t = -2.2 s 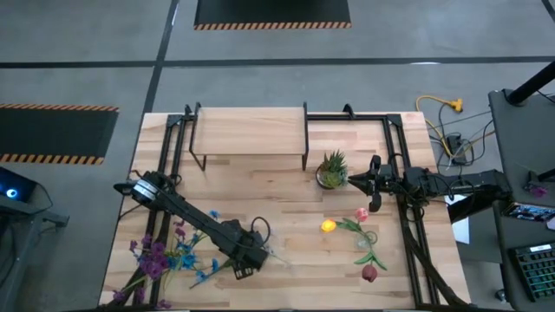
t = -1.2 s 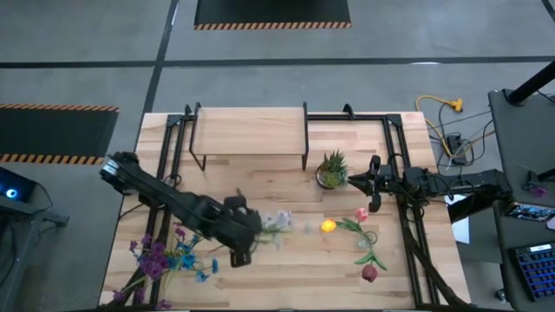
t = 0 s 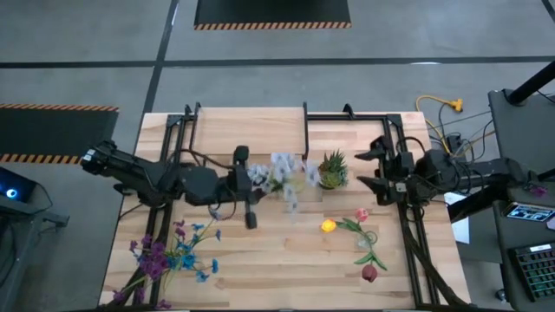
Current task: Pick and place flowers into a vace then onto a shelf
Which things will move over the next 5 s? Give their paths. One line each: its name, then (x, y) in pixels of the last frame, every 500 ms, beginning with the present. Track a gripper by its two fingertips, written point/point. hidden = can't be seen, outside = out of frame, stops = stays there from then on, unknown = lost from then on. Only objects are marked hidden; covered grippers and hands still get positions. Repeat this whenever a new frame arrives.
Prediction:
white flower bunch: (283, 180) (288, 178) (291, 180) (290, 180) (295, 176) (333, 164) (376, 159) (375, 174) (373, 190) (375, 205) (378, 219)
robot's left gripper: (281, 183)/(281, 183) (294, 184)/(294, 184) (295, 182)/(295, 183) (295, 182)/(295, 183) (294, 181)/(295, 184) (270, 171)/(271, 186) (258, 174)/(258, 187) (248, 175)/(248, 187) stops
robot's right gripper: (357, 175)/(354, 157) (323, 189)/(319, 169) (302, 199)/(296, 179) (286, 199)/(281, 182) (286, 185)/(286, 185) (322, 175)/(322, 175) (361, 172)/(361, 172) (367, 191)/(367, 191) (365, 206)/(365, 205) (369, 216)/(369, 216) (365, 225)/(365, 225)

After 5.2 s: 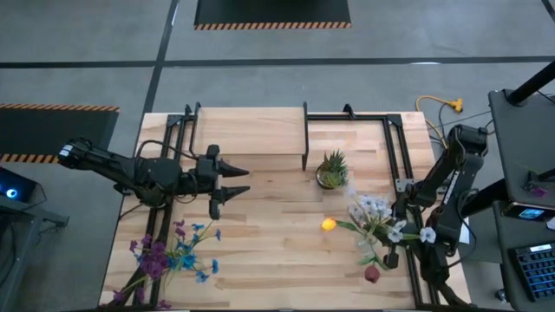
white flower bunch: (379, 225) (379, 226) (380, 227) (379, 230) (381, 226) (385, 219) (388, 215) stops
robot's right gripper: (364, 226)/(364, 226) (363, 224)/(363, 224) (363, 229)/(363, 229) (363, 237)/(363, 228) (365, 231)/(366, 219) (366, 230)/(366, 219) (370, 234)/(370, 223) (385, 232)/(383, 221) (391, 240)/(390, 229) (384, 244)/(384, 231) (372, 247)/(375, 227)

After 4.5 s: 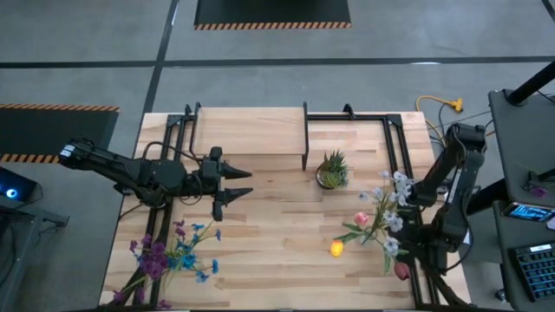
white flower bunch: (386, 214) (386, 214) (386, 214) (385, 214) (377, 210) (352, 198) (352, 173) (325, 149) (304, 122) (295, 101) (296, 95)
glass vase with tulips: (368, 238) (368, 238) (368, 238) (367, 238) (363, 235) (356, 224) (344, 199) (318, 175) (295, 148) (282, 125) (280, 117)
robot's right gripper: (384, 244)/(384, 231) (372, 247)/(375, 227) (365, 244)/(370, 226) (362, 240)/(367, 226) (362, 236)/(365, 229) (357, 229)/(359, 222) (346, 209)/(350, 203) (315, 197)/(319, 190) (296, 144)/(300, 138) (281, 127)/(285, 121) (282, 121)/(286, 116)

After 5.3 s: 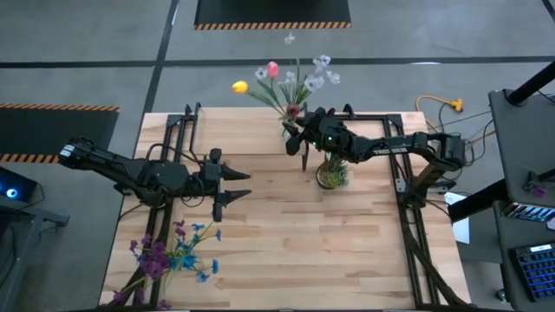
robot's left gripper: (249, 176)/(250, 189) (249, 176)/(250, 189) (249, 177)/(250, 189) (249, 177)/(250, 189) (249, 177)/(250, 189) (248, 170)/(250, 182) (248, 176)/(250, 187) (255, 168)/(257, 188) (261, 195)/(263, 217) (233, 230)/(237, 253) (204, 269)/(206, 293)
robot's right gripper: (283, 123)/(288, 118) (282, 124)/(288, 118) (285, 131)/(293, 120) (315, 176)/(318, 163) (344, 196)/(343, 185) (354, 202)/(352, 194) (351, 188)/(351, 188) stops

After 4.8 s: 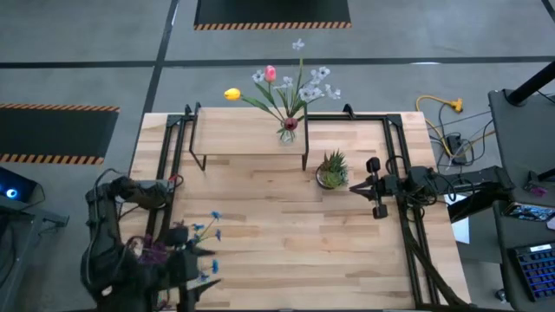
vase with purple and blue flowers: (172, 258) (172, 258) (172, 256) (173, 250) (175, 244) (173, 251) stops
robot's left gripper: (217, 254)/(220, 278) (189, 292)/outside (184, 309)/outside (188, 297)/outside (190, 291)/(194, 310) outside (176, 300)/outside (181, 287)/(191, 300) (192, 306)/outside outside outside

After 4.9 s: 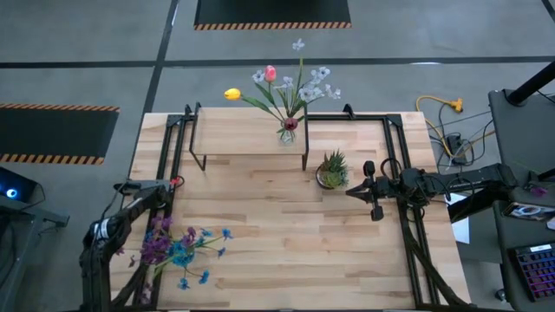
vase with purple and blue flowers: (173, 254) (173, 254) (173, 254) (173, 254) (173, 254) (175, 253) (176, 251) (179, 250) (178, 249) (181, 252) (205, 252)
robot's left gripper: outside outside (194, 284)/(201, 300) (189, 268)/(198, 282) (185, 261)/(195, 274) (181, 255)/(191, 268) (188, 249)/(198, 262) (193, 241)/(203, 254) (196, 239)/(207, 251) (200, 241)/(206, 249) (220, 234)/(225, 244)

